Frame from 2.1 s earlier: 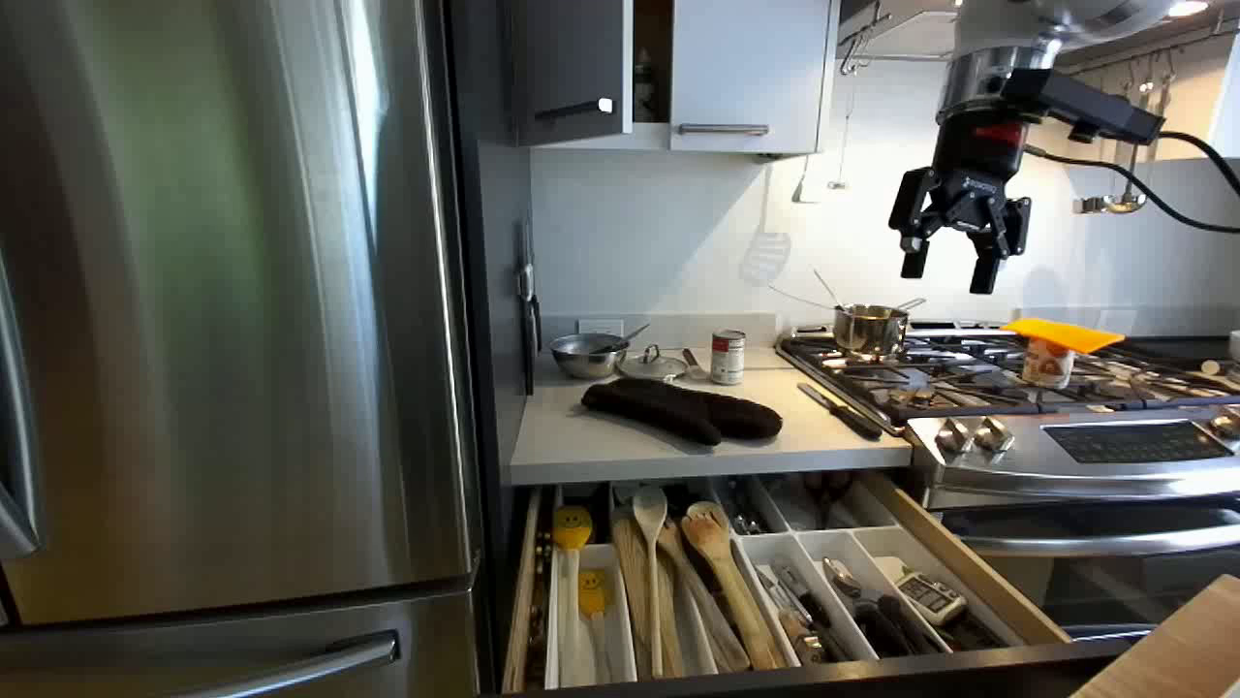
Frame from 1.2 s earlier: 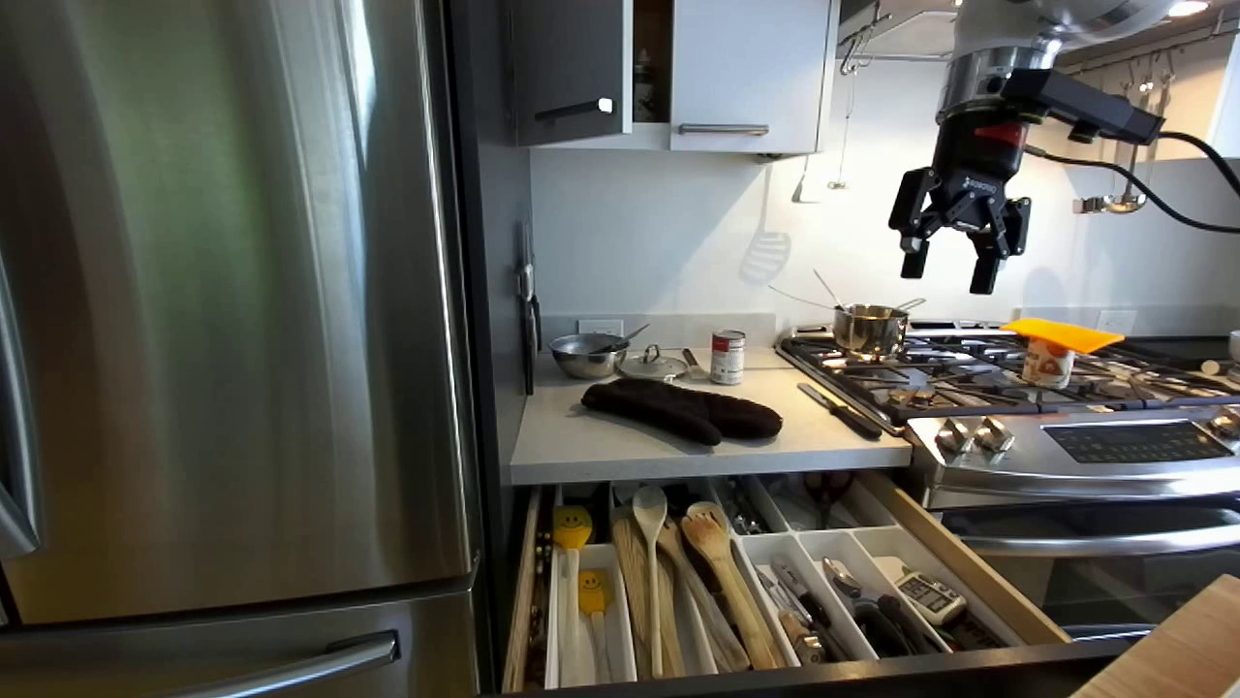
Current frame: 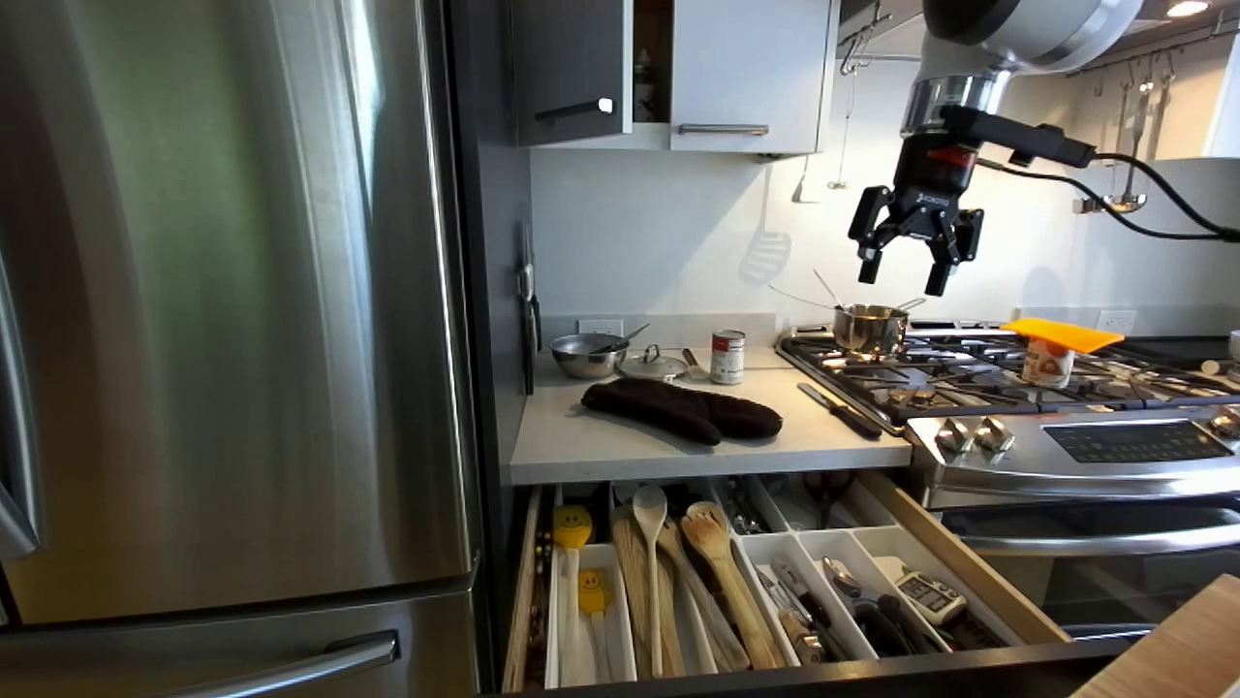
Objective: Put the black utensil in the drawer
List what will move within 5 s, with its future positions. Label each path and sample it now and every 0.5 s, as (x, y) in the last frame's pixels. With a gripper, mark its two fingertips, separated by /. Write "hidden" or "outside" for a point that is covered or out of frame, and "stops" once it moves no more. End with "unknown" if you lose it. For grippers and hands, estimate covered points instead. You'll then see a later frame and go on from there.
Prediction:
black-handled knife: (843, 411) (843, 411) (843, 411) (843, 411) (843, 411) (843, 411) (843, 411) (842, 411) (838, 411) (844, 411) (868, 414)
gripper: (932, 297)/(870, 287) (899, 333)/(843, 330) (896, 366)/(844, 365) (880, 387)/(833, 386) (876, 396)/(829, 396) (876, 398)/(830, 399) (873, 407)/(828, 410) (862, 419)/(832, 421) (853, 422)/(838, 423) (855, 422)/(840, 424) (887, 422)/(873, 424)

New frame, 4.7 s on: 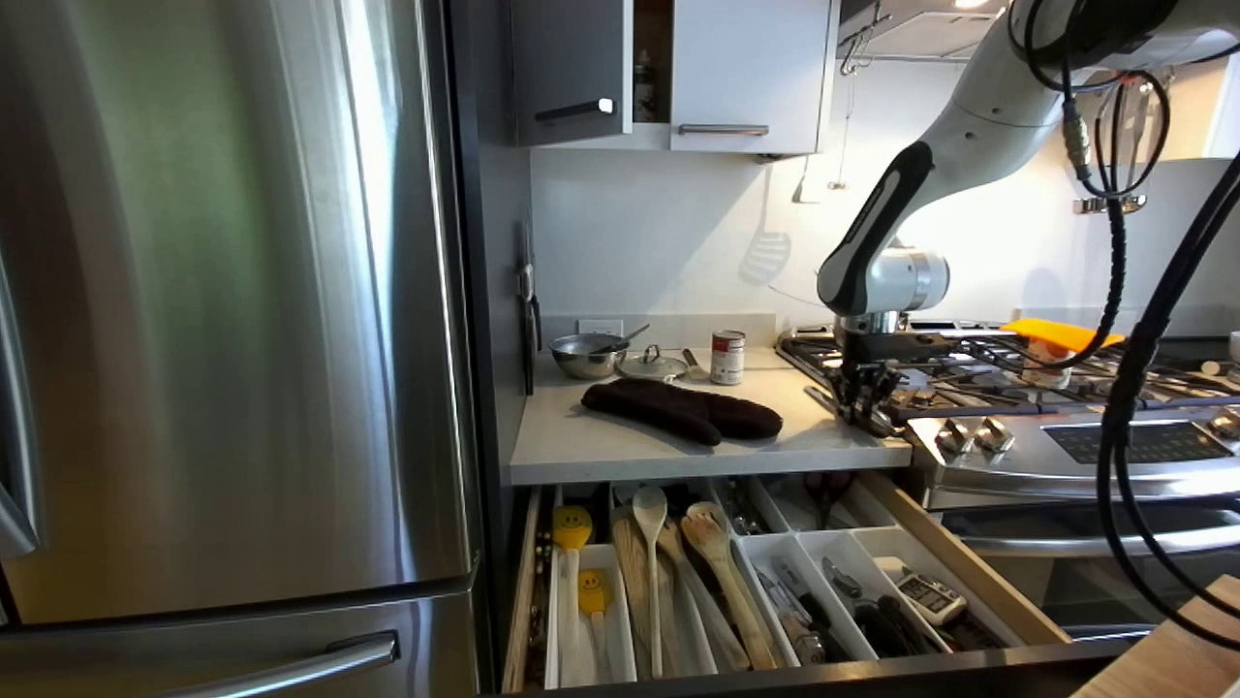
black-handled knife: (849, 411) (885, 416) (913, 427) (923, 443) (919, 454) (914, 475) (908, 503) (891, 538) (868, 558) (852, 573) (840, 586)
gripper: (865, 423)/(851, 424) (904, 423)/(890, 425) (923, 431)/(911, 431) (934, 456)/(925, 456) (927, 458)/(918, 458) (919, 466)/(912, 466) (915, 508)/(908, 507) (908, 555)/(898, 553) (871, 566)/(858, 563) (856, 580)/(840, 576) (858, 607)/(841, 604)

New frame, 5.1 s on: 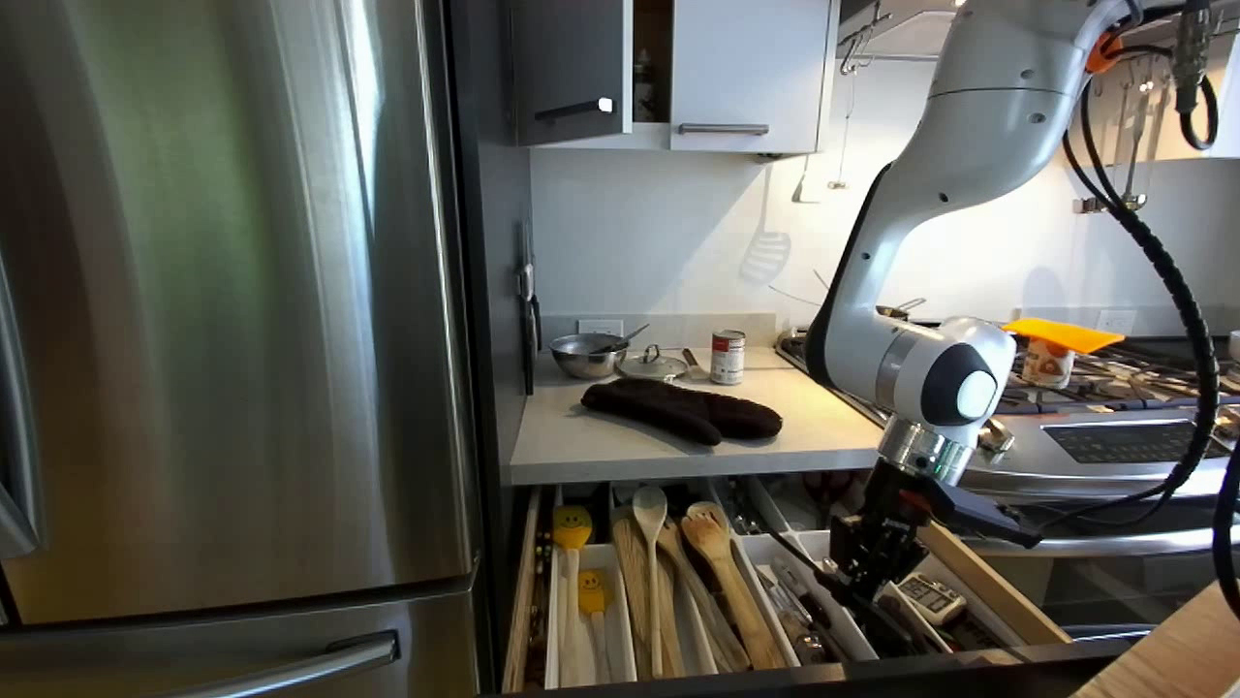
black-handled knife: (837, 589) (832, 588) (830, 598) (829, 608) (830, 614) stops
gripper: (857, 608)/(840, 605) (851, 603)/(834, 600) (849, 615)/(831, 611) (850, 625)/(833, 622) (849, 627)/(833, 625) (861, 632)/(844, 632) (866, 634)/(831, 634) (872, 602)/(820, 598) (909, 565)/(853, 559) (904, 500)/(849, 490) (887, 441)/(836, 435)

